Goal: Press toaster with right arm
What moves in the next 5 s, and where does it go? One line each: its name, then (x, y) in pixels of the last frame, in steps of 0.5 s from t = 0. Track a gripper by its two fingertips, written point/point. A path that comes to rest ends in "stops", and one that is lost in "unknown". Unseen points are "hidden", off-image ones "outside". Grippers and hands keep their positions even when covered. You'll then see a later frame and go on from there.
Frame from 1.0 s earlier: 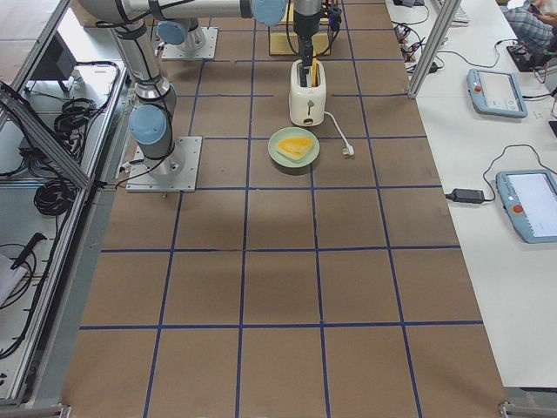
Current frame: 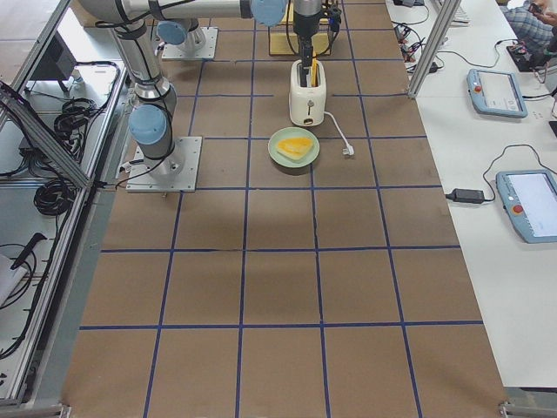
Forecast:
robot gripper: (306, 70)/(306, 67) (307, 72)/(307, 69) (308, 76)/(309, 74) (310, 83)/(311, 81) (311, 93)/(312, 92) (312, 102)/(314, 102) (312, 106)/(315, 106) (312, 104)/(315, 104) (312, 102)/(315, 102) (311, 106)/(314, 106) (310, 109)/(312, 109)

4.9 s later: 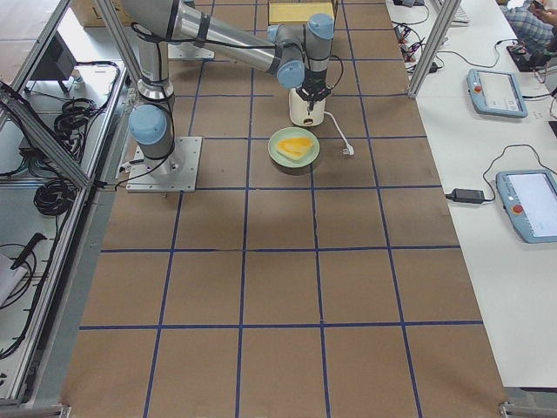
robot gripper: (310, 109)/(312, 109) (309, 112)/(312, 112) (308, 115)/(311, 115) (308, 115)/(311, 115) (308, 114)/(311, 114) (309, 106)/(311, 106) (310, 86)/(312, 86) (310, 72)/(311, 70) (309, 68)/(309, 65) (310, 71)/(310, 69) (311, 74)/(311, 72)

